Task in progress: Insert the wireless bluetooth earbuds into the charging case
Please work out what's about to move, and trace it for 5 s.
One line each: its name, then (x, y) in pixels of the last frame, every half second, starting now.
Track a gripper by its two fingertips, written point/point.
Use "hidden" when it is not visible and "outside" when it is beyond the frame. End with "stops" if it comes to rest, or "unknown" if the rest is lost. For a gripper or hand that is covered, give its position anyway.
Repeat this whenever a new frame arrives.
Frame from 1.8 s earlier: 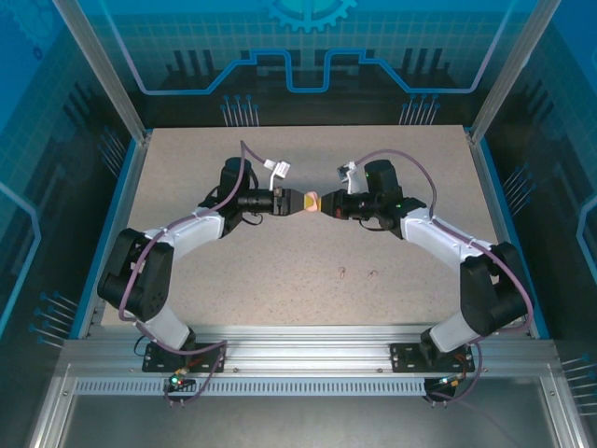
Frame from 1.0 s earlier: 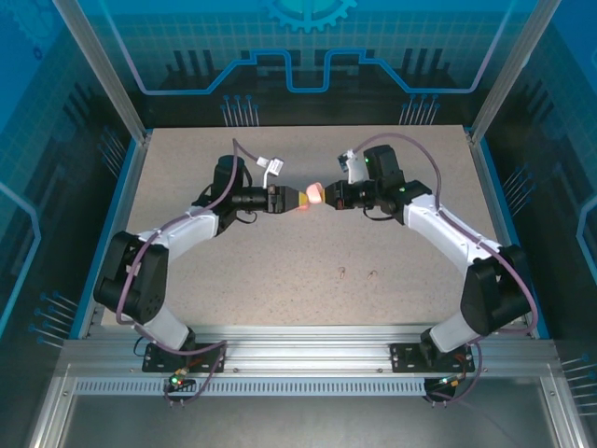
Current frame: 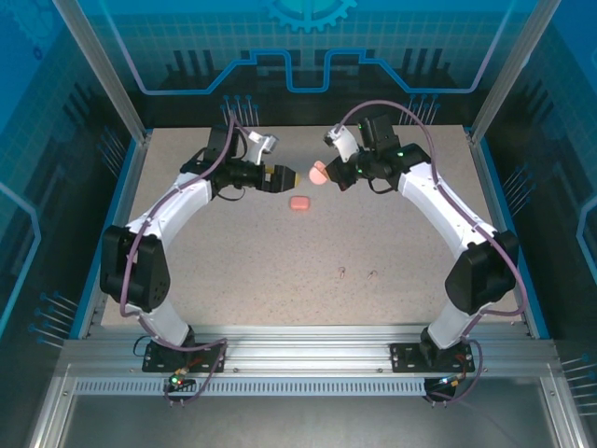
round pink charging case: (319, 174) (315, 175) (310, 175) (306, 176) (306, 176) (306, 176) (304, 178) (302, 181) (293, 173) (279, 157) (276, 150)
robot's left gripper: (281, 177)/(299, 181) (293, 172)/(301, 178) (299, 179)/(303, 183) (305, 181)/(308, 184) (306, 183)/(308, 185) (307, 181)/(309, 183) (307, 179)/(308, 180) (306, 181)/(307, 182) (288, 187)/(291, 191) (282, 159)/(286, 164) (278, 152)/(283, 156)
robot's right gripper: (328, 171)/(328, 171) (318, 168)/(318, 168) (313, 169)/(313, 169) (312, 172)/(312, 172) (313, 171)/(313, 171) (313, 170)/(313, 170) (313, 170)/(313, 170) (313, 172)/(316, 169) (333, 165)/(349, 157) (337, 231)/(357, 232) (335, 252)/(356, 252)

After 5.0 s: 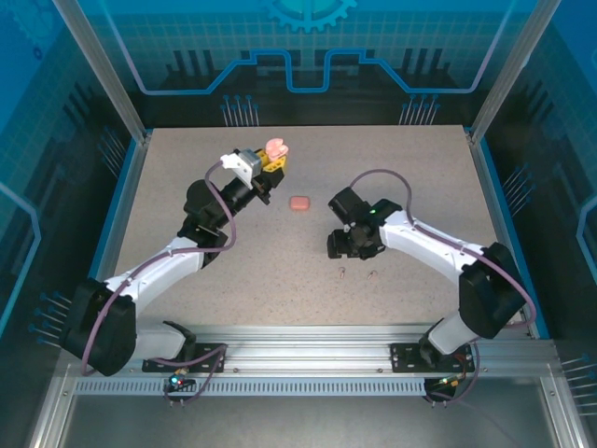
round pink charging case: (276, 150) (273, 148) (271, 147) (272, 147) (273, 148) (277, 150) (284, 155) (293, 162) (296, 166) stops
pink wireless earbud: (341, 272) (341, 272) (341, 272) (341, 272) (341, 272) hidden hidden hidden (298, 160) (295, 164) (294, 168)
robot's left gripper: (278, 152)/(284, 157) (274, 148)/(280, 153) (273, 149)/(279, 153) (273, 149)/(279, 153) (275, 150)/(281, 155) (279, 152)/(285, 157) (286, 156)/(291, 162) (295, 164)/(300, 170) (301, 168)/(305, 174) stops
robot's right gripper: (336, 252)/(356, 251) (336, 267)/(352, 266) (338, 270)/(350, 270) (338, 270)/(348, 270) (338, 270)/(345, 270) (341, 269)/(344, 269) (340, 212)/(343, 212) (336, 142)/(340, 141) (304, 152)/(307, 149) (299, 161)/(301, 159) (299, 165)/(301, 163)

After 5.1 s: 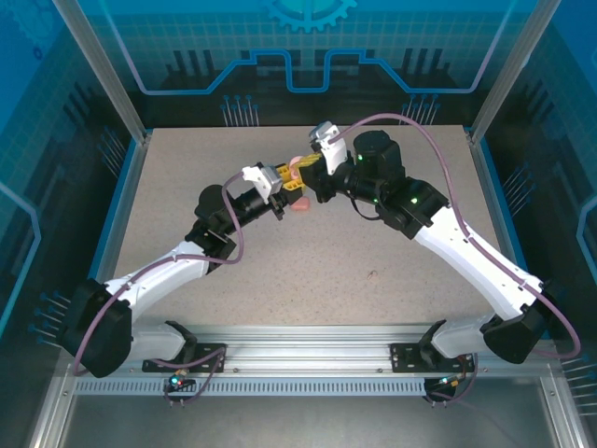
robot's right gripper: (300, 165)/(301, 164) (297, 173)/(301, 168) (305, 155)/(325, 142) (363, 201)/(385, 208) (377, 257)/(392, 269) (369, 262)/(380, 273) (368, 267)/(376, 276) (371, 270)/(377, 276) (373, 272)/(376, 274) (362, 230)/(365, 230) (357, 152)/(361, 151)

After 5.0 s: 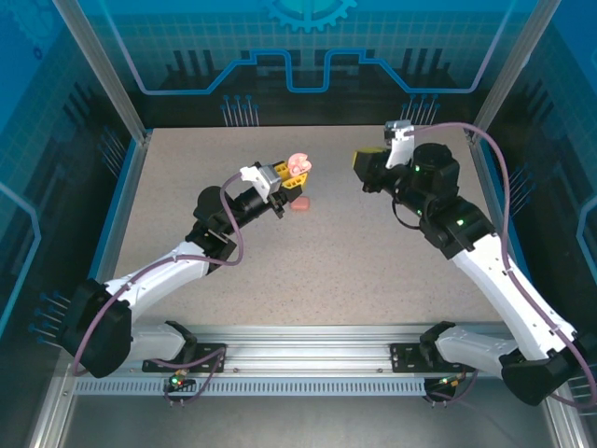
round pink charging case: (298, 165) (299, 163) (299, 161) (300, 162) (300, 163) (301, 164) (301, 164) (302, 165) (304, 166) (311, 177) (316, 179)
robot's left gripper: (301, 167)/(305, 173) (301, 165)/(306, 171) (302, 163)/(307, 170) (302, 164)/(307, 170) (303, 164)/(308, 171) (304, 166)/(308, 172) (304, 166)/(309, 172) (304, 166)/(309, 172) (306, 168)/(310, 174) (313, 175)/(317, 181) (316, 180)/(320, 184)
robot's right gripper: (357, 153)/(361, 152) (328, 142)/(331, 141) (311, 152)/(314, 150) (308, 154)/(311, 152) (307, 155)/(309, 153) (305, 161)/(307, 159) (305, 162)/(310, 158) (310, 149)/(327, 141) (304, 124)/(321, 120) (311, 156)/(325, 152) (355, 173)/(372, 174)

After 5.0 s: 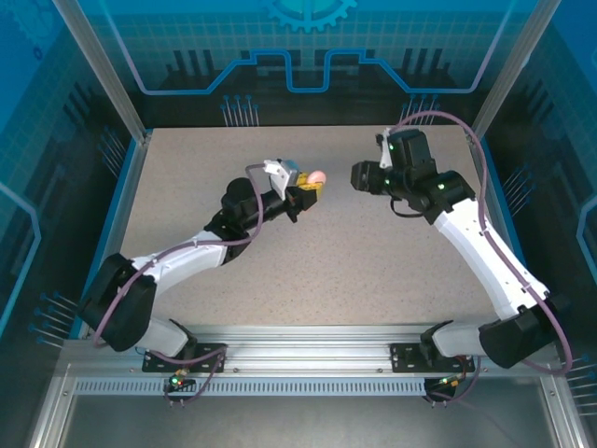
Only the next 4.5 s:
round pink charging case: (316, 179) (340, 206) hidden (354, 229) stops
robot's left gripper: (316, 180)/(320, 184) (341, 210)/(345, 210) (356, 225)/(360, 224) (349, 233)/(359, 229) (333, 228)/(359, 224) (292, 209)/(321, 206) (243, 195)/(276, 199) (190, 191)/(226, 192) (196, 213)/(228, 215) (198, 207)/(229, 209)
robot's right gripper: (356, 174)/(373, 175) (379, 212)/(396, 217) (384, 210)/(401, 216) (382, 211)/(400, 217) (383, 209)/(401, 214) (379, 205)/(407, 213) (388, 208)/(423, 216) (411, 208)/(447, 215) (405, 217)/(439, 221) (390, 212)/(422, 210)

